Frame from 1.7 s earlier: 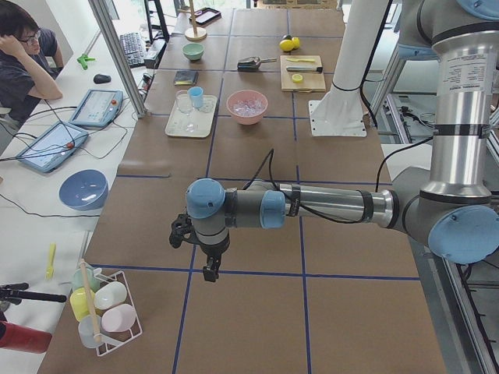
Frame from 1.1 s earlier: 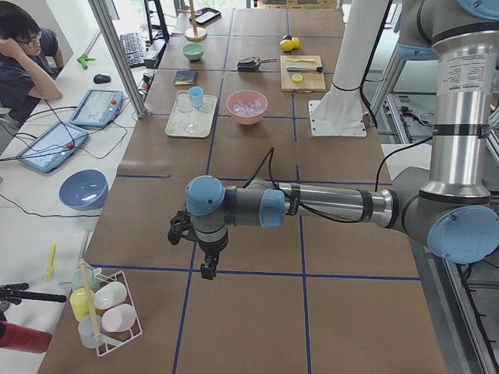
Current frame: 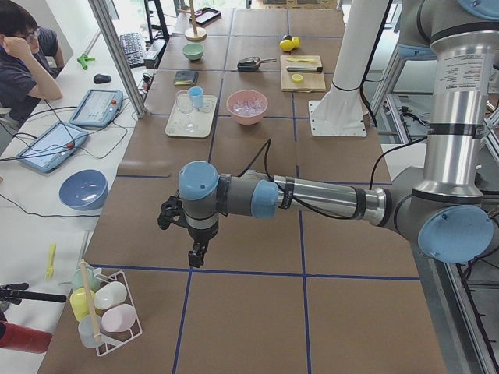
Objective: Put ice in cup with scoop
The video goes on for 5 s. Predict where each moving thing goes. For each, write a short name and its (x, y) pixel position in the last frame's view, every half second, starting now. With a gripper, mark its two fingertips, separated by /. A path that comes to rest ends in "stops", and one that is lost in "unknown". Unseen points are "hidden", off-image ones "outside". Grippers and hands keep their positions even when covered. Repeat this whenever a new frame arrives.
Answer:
robot's left gripper: (200, 263)/(211, 236) (190, 259)/(203, 232) (179, 256)/(194, 231) (169, 237)/(188, 216) (178, 205)/(201, 192) (205, 173)/(227, 169) (222, 150)/(243, 147) (236, 133)/(254, 132) (240, 127)/(258, 126) stops
robot's right gripper: (252, 8)/(250, 2) (252, 8)/(251, 2) (252, 8)/(250, 2) (251, 8)/(250, 2) (249, 10)/(249, 5) (248, 12)/(248, 6) (249, 17)/(248, 11) (249, 27)/(247, 21) (250, 34)/(249, 28) (252, 39)/(251, 33) (257, 45)/(257, 39)

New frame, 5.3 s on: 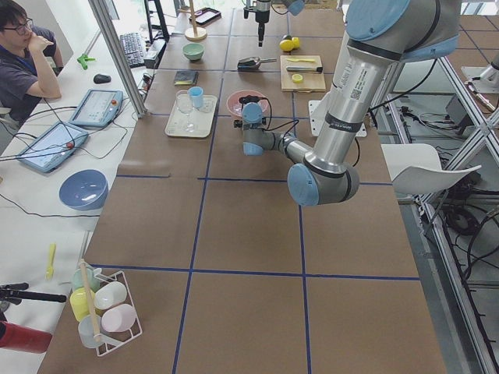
metal scoop: (253, 63) (253, 63) (253, 63) (253, 63) (253, 63) (251, 61) (246, 56) (242, 52) (243, 55) (248, 64) (254, 72)
robot's right gripper: (261, 49)/(262, 42) (268, 57)/(268, 49) (271, 64)/(271, 56) (271, 68)/(272, 61) (274, 68)/(274, 64) (274, 61)/(274, 59) (269, 55)/(268, 54) (261, 49)/(259, 48) (264, 46)/(261, 44) (269, 47)/(266, 45) (272, 54)/(269, 52)

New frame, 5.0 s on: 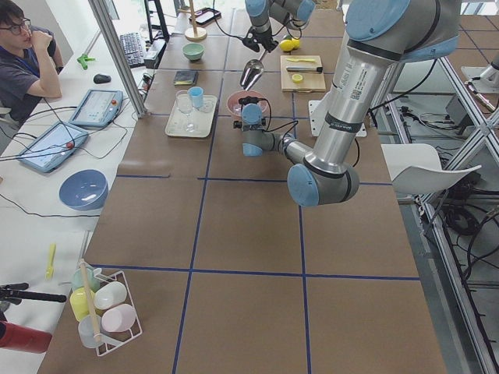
metal scoop: (253, 72) (257, 81) (257, 84) (256, 89) (254, 93) (252, 95) (251, 94) (250, 92) (250, 91) (244, 84) (236, 76)
robot's right gripper: (272, 54)/(268, 52) (275, 61)/(271, 60) (274, 64)/(271, 62) (272, 70)/(268, 68) (267, 81)/(264, 79) (266, 84)/(263, 82) (266, 84)/(263, 83) (265, 87)/(261, 85) (265, 82)/(262, 81) (264, 79)/(261, 77) (259, 73)/(257, 71)

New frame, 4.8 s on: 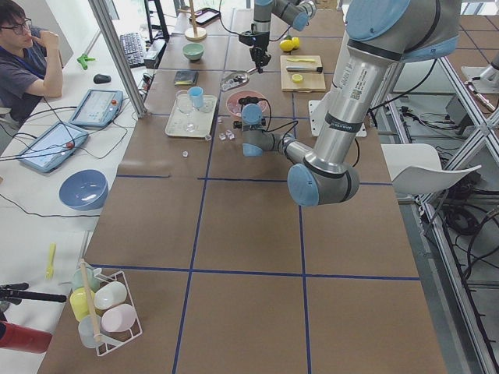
metal scoop: (238, 79) (231, 71) (224, 64) (217, 67) (212, 69) (211, 68) (211, 66) (212, 65) (215, 63) (218, 60) (221, 57)
robot's right gripper: (261, 75)/(259, 74) (255, 69)/(253, 67) (250, 65)/(249, 63) (244, 66)/(243, 63) (234, 65)/(233, 63) (235, 59)/(233, 56) (235, 54)/(233, 51) (235, 52)/(233, 50) (235, 52)/(233, 50) (236, 52)/(233, 50) (240, 51)/(238, 49)

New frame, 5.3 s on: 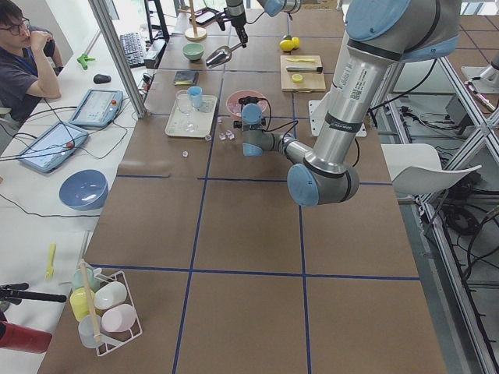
metal scoop: (222, 55) (235, 45) (243, 50) (249, 56) (252, 60) (255, 64) stops
robot's left gripper: (239, 126)/(257, 124) (239, 125)/(257, 124) (239, 125)/(257, 124) (239, 125)/(257, 124) (239, 125)/(257, 124) (239, 125)/(257, 124) (239, 125)/(257, 124) (237, 126)/(255, 125) (224, 133)/(242, 131) (200, 152)/(220, 150) (163, 192)/(186, 185)
robot's right gripper: (246, 50)/(244, 47) (258, 44)/(257, 42) (264, 50)/(264, 48) (270, 61)/(271, 59) (274, 65)/(274, 64) (276, 69)/(276, 66) (272, 67)/(273, 60) (260, 49)/(259, 42) (255, 25)/(252, 18) (259, 10)/(256, 4) (262, 8)/(261, 2)

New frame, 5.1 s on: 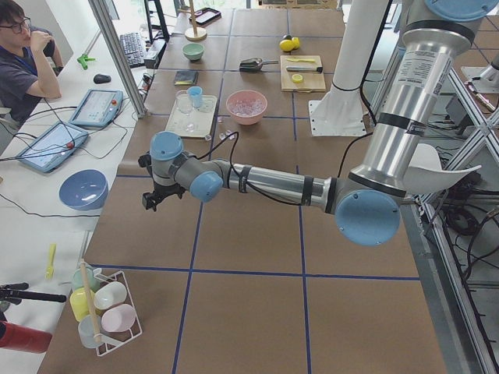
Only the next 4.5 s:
robot's left gripper: (156, 206)/(180, 195) (161, 251)/(181, 228) (178, 275)/(194, 248) (192, 280)/(206, 253) (195, 280)/(203, 251) (193, 275)/(200, 246) (193, 265)/(202, 237) stops

